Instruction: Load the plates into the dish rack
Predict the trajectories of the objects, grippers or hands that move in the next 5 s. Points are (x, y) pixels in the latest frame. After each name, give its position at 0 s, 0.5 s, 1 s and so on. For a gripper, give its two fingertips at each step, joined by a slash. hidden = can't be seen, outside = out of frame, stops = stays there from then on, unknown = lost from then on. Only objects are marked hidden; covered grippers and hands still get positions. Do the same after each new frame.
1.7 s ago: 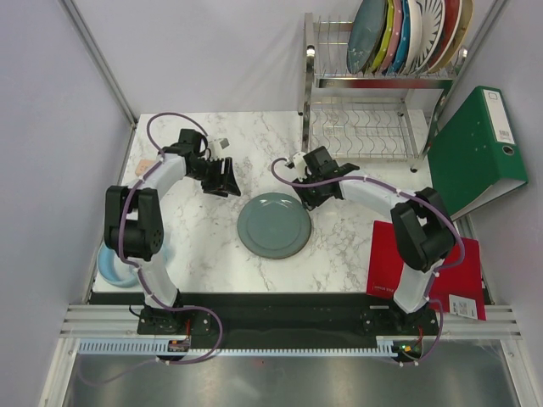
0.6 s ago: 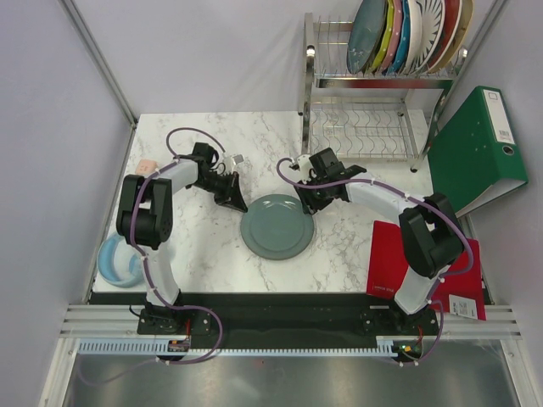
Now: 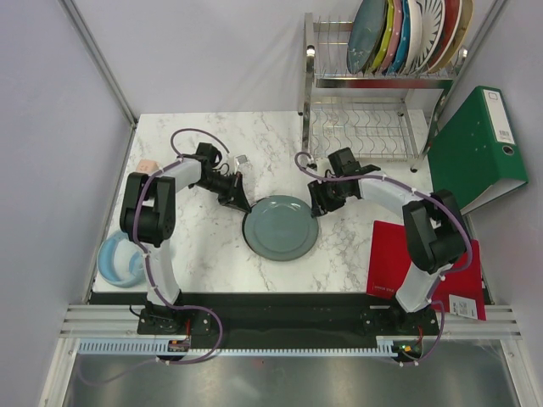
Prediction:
grey-green plate: (281, 228) (284, 230) (283, 228) (279, 227) (277, 227) (277, 224) (277, 222) (278, 184) (298, 100) (334, 4) (349, 13)
robot's left gripper: (251, 211)/(251, 211) (255, 213)/(255, 213) (255, 212)/(260, 212) (260, 214)/(261, 215) (261, 216)/(261, 216) (262, 211)/(262, 211) (262, 210)/(262, 210) (254, 194)/(258, 198) (196, 118)/(222, 124) (200, 146)/(223, 139) (205, 151)/(225, 143)
robot's right gripper: (312, 216)/(320, 212) (316, 218)/(316, 218) (315, 213)/(315, 213) (310, 205)/(310, 205) (304, 211)/(308, 207) (301, 220)/(303, 218) (296, 216)/(298, 215) (298, 208)/(298, 208) (303, 97)/(303, 97) (352, 2)/(352, 2) (368, 23)/(368, 23)

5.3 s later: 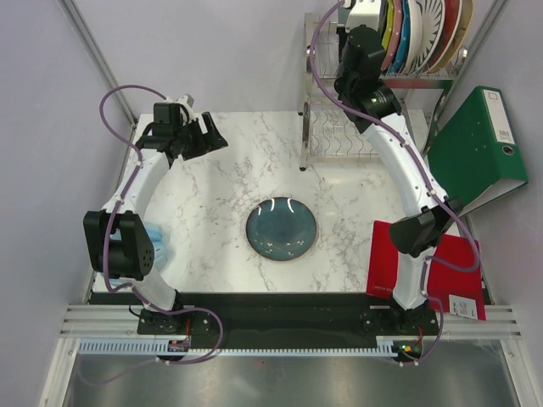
grey-green plate: (349, 19) (352, 25) (355, 31) (360, 35) stops
dark teal glossy plate: (282, 229) (282, 229) (282, 229) (282, 229) (282, 229) (282, 229) (282, 230) (282, 230) (283, 227) (285, 225) (282, 194)
robot's left gripper: (206, 151)/(226, 143) (208, 152)/(228, 144) (217, 157)/(235, 150) (237, 181)/(250, 176) (241, 206)/(253, 201) (251, 217)/(260, 214) (260, 222)/(260, 222) (261, 221)/(261, 221) (263, 213)/(263, 213) (264, 213)/(264, 213) (244, 183)/(254, 186)
robot's right gripper: (363, 32)/(363, 32) (365, 41)/(365, 41) (350, 45)/(366, 46) (366, 65)/(387, 64) (343, 154)/(373, 145) (321, 192)/(341, 192) (311, 210)/(327, 209) (303, 214)/(315, 214) (293, 218)/(301, 217) (299, 217)/(299, 217) (306, 202)/(307, 202)

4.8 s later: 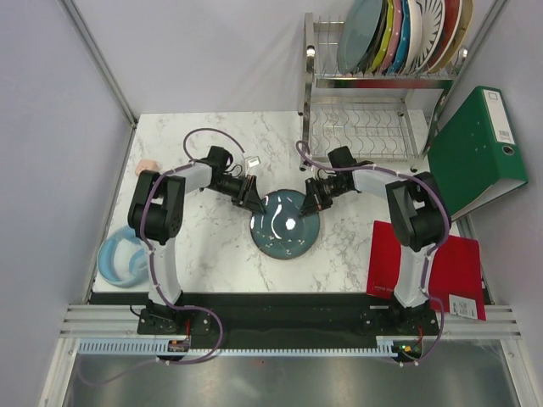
dark teal glossy plate: (285, 224) (277, 156) (267, 54) (308, 19) (327, 14) (341, 18) (344, 20) (343, 23) (342, 25) (340, 26) (334, 27)
robot's left gripper: (262, 211)/(265, 212) (216, 129)/(232, 139) (216, 147)/(235, 146) (223, 154)/(241, 153) (222, 152)/(243, 150) (222, 153)/(243, 152) (224, 157)/(244, 155) (227, 158)/(247, 156) (229, 159)/(249, 157) (233, 160)/(252, 157) (235, 161)/(254, 158)
robot's right gripper: (301, 216)/(301, 216) (298, 154)/(299, 153) (290, 62)/(291, 61) (331, 5)/(332, 4) (352, 11)/(353, 11) (368, 22)/(369, 22) (366, 26)/(367, 26) (361, 27)/(362, 27) (362, 27)/(363, 27) (362, 25)/(362, 25) (354, 17)/(355, 17)

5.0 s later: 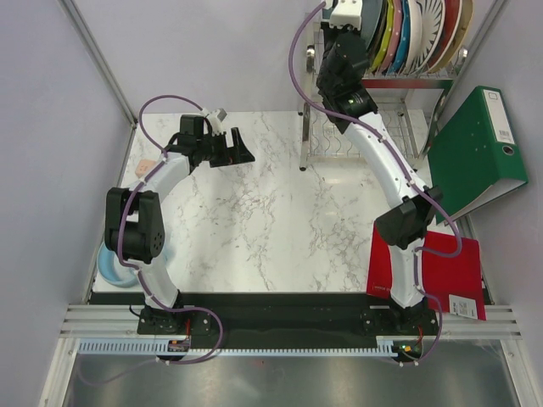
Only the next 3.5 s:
dark teal glossy plate: (333, 27) (332, 29) (332, 31) (335, 32) (341, 35) stops
robot's left gripper: (235, 161)/(254, 159) (236, 162)/(254, 159) (236, 163)/(254, 159) (237, 163)/(255, 159) (238, 161)/(256, 158) (242, 145)/(261, 146) (225, 124)/(249, 129) (226, 149)/(251, 156)
robot's right gripper: (352, 17)/(352, 18) (355, 18)/(356, 18) (353, 32)/(353, 32) (353, 34)/(353, 34) (355, 30)/(364, 31) (360, 37)/(392, 38) (316, 172)/(342, 158) (318, 166)/(346, 156)

